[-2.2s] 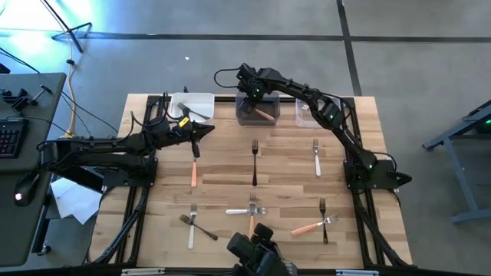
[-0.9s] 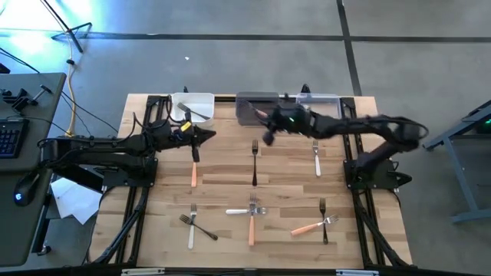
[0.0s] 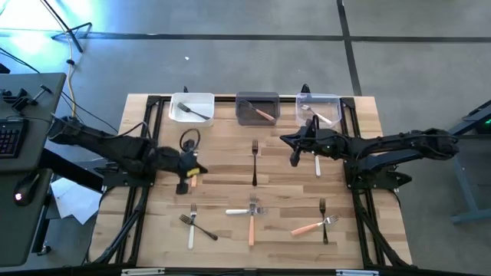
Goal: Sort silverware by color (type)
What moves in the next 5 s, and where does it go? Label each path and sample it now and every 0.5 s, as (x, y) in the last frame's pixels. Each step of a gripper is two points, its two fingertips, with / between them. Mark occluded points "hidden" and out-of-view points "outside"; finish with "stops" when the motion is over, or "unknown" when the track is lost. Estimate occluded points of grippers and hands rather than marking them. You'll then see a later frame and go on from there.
black fork: (198, 227) (198, 227) (198, 227) (198, 227) (199, 224) (196, 220) (208, 176) (208, 144) (197, 111) (195, 112) (193, 113)
robot's left gripper: (207, 171)/(207, 172) (200, 200)/(199, 207) (195, 217)/(192, 226) (191, 218)/(189, 226) (188, 218)/(187, 223) (185, 213)/(184, 217) (198, 166)/(197, 170) (194, 135)/(193, 139) (186, 100)/(184, 103) (185, 102)/(183, 105) (187, 107)/(185, 110)

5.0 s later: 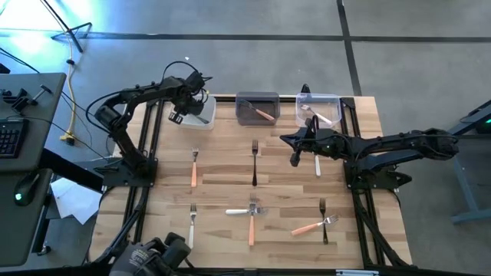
white-handled fork: (246, 212) (246, 212) (246, 212) (246, 212) (246, 212) (246, 212) (246, 212) (246, 212) (246, 212) (245, 210) (250, 198)
robot's left gripper: (187, 107)/(185, 110) (185, 96)/(183, 101) (197, 107)/(197, 108) (221, 133)/(221, 133) (215, 134)/(215, 134) (211, 123)/(211, 123) (222, 122)/(222, 122) (222, 122)/(222, 122) (223, 125)/(223, 125) stops
robot's right gripper: (280, 136)/(280, 136) (280, 136)/(280, 136) (280, 139)/(280, 139) (291, 139)/(291, 139) (301, 152)/(305, 148) (286, 165)/(289, 159) (271, 203)/(271, 192) (259, 214)/(261, 200) (259, 215)/(260, 205) (260, 212)/(260, 208) (264, 205)/(264, 200)

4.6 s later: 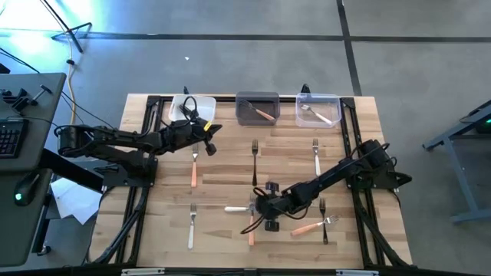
white-handled fork: (245, 209) (252, 195) (295, 132) (316, 108) (315, 112) stops
robot's right gripper: (260, 212)/(260, 208) (268, 196)/(268, 192) (313, 132)/(316, 129) (327, 115)/(329, 112) (322, 117)/(324, 113) (321, 116)/(326, 109) (313, 128)/(314, 127) (299, 163)/(299, 163) (304, 196)/(304, 196) (317, 226)/(318, 221) (319, 227)/(319, 220)

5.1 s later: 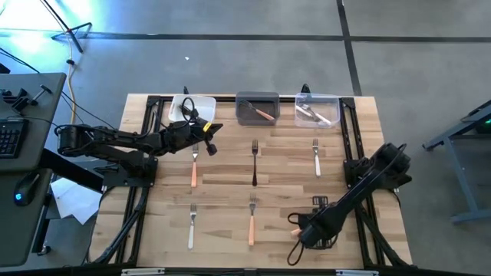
orange-handled fork: (315, 225) (316, 225) hidden hidden hidden hidden (257, 108) (257, 106) (255, 109) stops
robot's right gripper: (320, 227)/(319, 220) (320, 224)/(320, 224) (309, 209)/(309, 208) (274, 146)/(274, 146) (264, 113)/(263, 113) (262, 107)/(262, 106) (260, 105)/(260, 105) (261, 104)/(261, 103) (261, 107)/(260, 102) (263, 101)/(263, 100) (263, 119)/(263, 119)

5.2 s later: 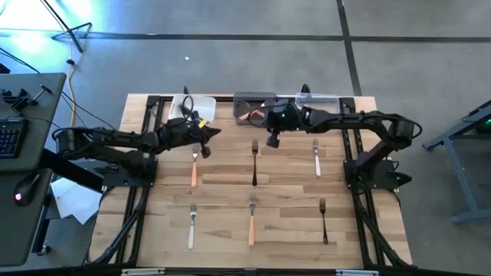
orange-handled fork: (194, 165) (194, 165) (194, 165) (194, 165) (194, 165) (194, 165) (194, 165) (194, 165) (194, 165) (199, 160) (223, 133)
robot's left gripper: (221, 130)/(221, 130) (214, 134)/(214, 134) (214, 141)/(214, 141) (217, 140)/(218, 140) (223, 136)/(223, 136) (221, 142)/(221, 142) (201, 152)/(201, 153) (191, 158)/(198, 163) (193, 159)/(199, 163) (197, 160)/(197, 160) (222, 127)/(222, 128)
robot's right gripper: (261, 125)/(261, 125) (260, 120)/(260, 120) (259, 121)/(259, 121) (261, 134)/(261, 134) (254, 123)/(254, 123) (256, 134)/(256, 134) (264, 121)/(264, 121) (272, 118)/(272, 118) (272, 119)/(272, 119) stops

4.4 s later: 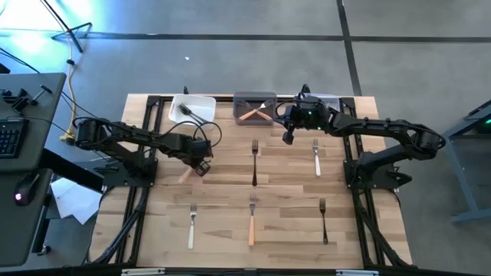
orange-handled fork: (194, 165) (219, 138) (243, 112) (252, 107) stops
robot's left gripper: (195, 160)/(196, 161) (217, 137)/(217, 137) (248, 104)/(248, 104) (260, 102)/(260, 102) (257, 103)/(257, 103) (257, 100)/(258, 105) (257, 96)/(257, 97) (239, 106)/(239, 107) (218, 126)/(218, 126) (213, 131)/(213, 131) (213, 131)/(213, 132)
robot's right gripper: (274, 119)/(274, 119) (275, 120)/(275, 120) (281, 120)/(281, 120) (291, 120)/(291, 120) (291, 120)/(291, 120) (291, 120)/(291, 120) (292, 120)/(292, 120) (294, 125)/(294, 125) (305, 145)/(306, 143) (317, 153)/(322, 151) (314, 155)/(319, 153)

